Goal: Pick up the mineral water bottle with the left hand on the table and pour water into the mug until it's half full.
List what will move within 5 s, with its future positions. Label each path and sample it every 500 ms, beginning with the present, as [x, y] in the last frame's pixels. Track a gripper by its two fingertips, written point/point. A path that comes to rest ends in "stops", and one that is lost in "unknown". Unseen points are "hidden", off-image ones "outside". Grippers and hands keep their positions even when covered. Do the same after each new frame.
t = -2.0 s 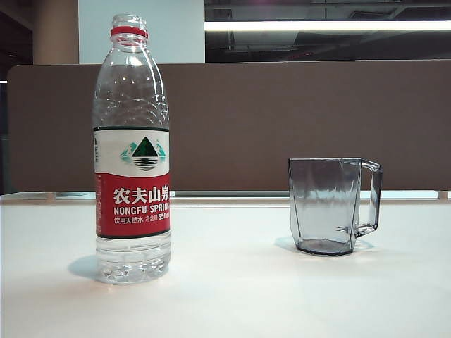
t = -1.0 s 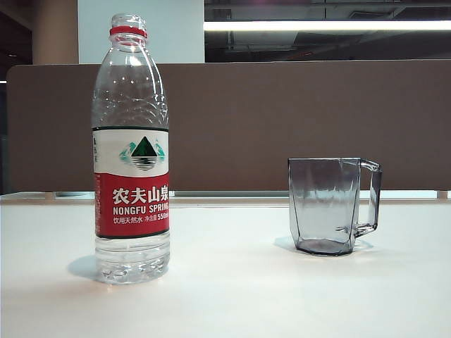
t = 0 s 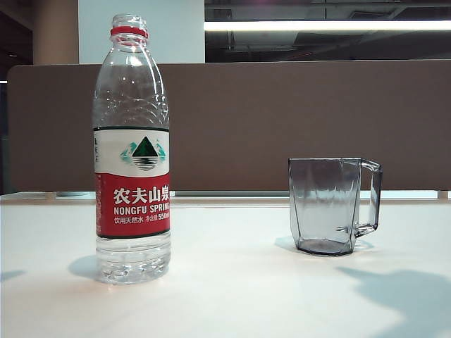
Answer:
clear water bottle with red label: [132, 154] [132, 154] [132, 154] [132, 154] [132, 154] [137, 154] [138, 154] [136, 154] [135, 154] [133, 156] [134, 141]
robot's left gripper: outside [44, 44]/outside [70, 97]/[114, 64] [104, 121]/[151, 96] [125, 137]/[172, 117] [135, 168]/[183, 149] [134, 174]/[182, 156] [125, 180]/[173, 162] [131, 182]/[179, 164] [146, 176]/[165, 170] [146, 173]/[165, 166]

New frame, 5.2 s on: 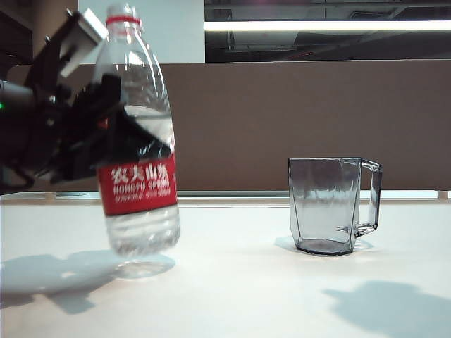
clear water bottle with red label: [135, 135] [166, 114] [212, 104] [252, 134] [256, 147] [255, 154] [256, 155] [256, 158] [255, 159] [256, 155] [260, 150]
robot's left gripper: [149, 156]/[167, 148] [176, 134]/[194, 129] [213, 130]/[231, 129] [249, 149]/[265, 156] [257, 155]/[268, 168] [252, 162]/[259, 178] [252, 161]/[257, 179] [251, 165]/[254, 184] [252, 162]/[254, 182] [255, 153]/[255, 173] [262, 146]/[262, 167]

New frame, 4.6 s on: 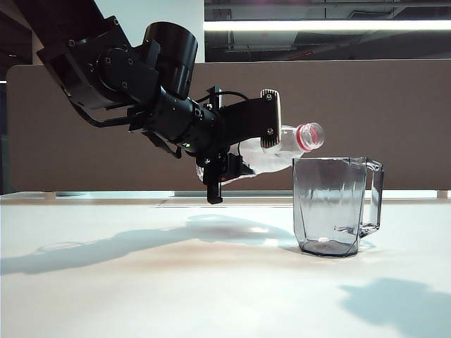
clear water bottle with red label: [256, 154] [262, 149] [264, 145] [265, 142] [264, 142] [265, 141] stops
robot's left gripper: [255, 151]/[256, 172] [261, 146]/[262, 167] [263, 141]/[262, 162] [263, 139]/[262, 160] stops

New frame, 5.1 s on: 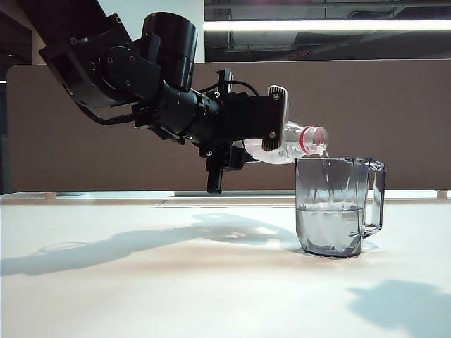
clear water bottle with red label: [261, 139] [262, 138] [270, 115] [233, 94] [185, 74] [145, 78] [104, 115] [76, 131] [77, 154] stops
robot's left gripper: [262, 136]/[260, 158] [262, 135]/[260, 157] [268, 128]/[274, 147] [242, 100]/[257, 106] [179, 92]/[196, 92] [148, 107]/[167, 105] [106, 144]/[126, 142] [76, 150]/[97, 148] [81, 173]/[102, 171] [71, 174]/[115, 171] [61, 166]/[106, 162]

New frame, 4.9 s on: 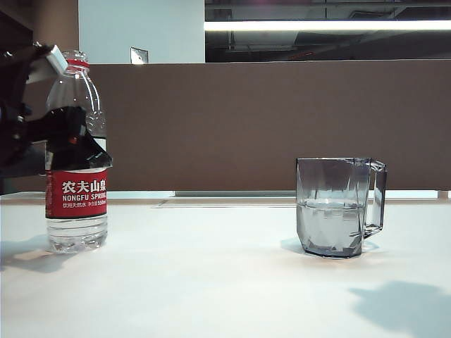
robot's left gripper: [64, 168]/[108, 164] [43, 148]/[89, 142] [24, 122]/[24, 122] [17, 115]/[17, 115] [32, 35]/[32, 35] [30, 5]/[30, 5] outside outside outside outside outside
robot's right gripper: outside outside outside outside [420, 45]/[420, 45] [415, 122]/[415, 122] [416, 137]/[416, 137] stops

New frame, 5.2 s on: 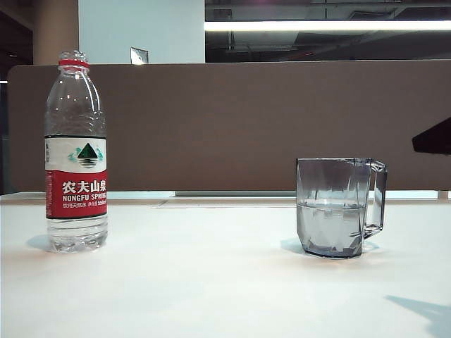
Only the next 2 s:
robot's right gripper: [416, 139]/[416, 139] [416, 139]/[416, 139] outside outside outside

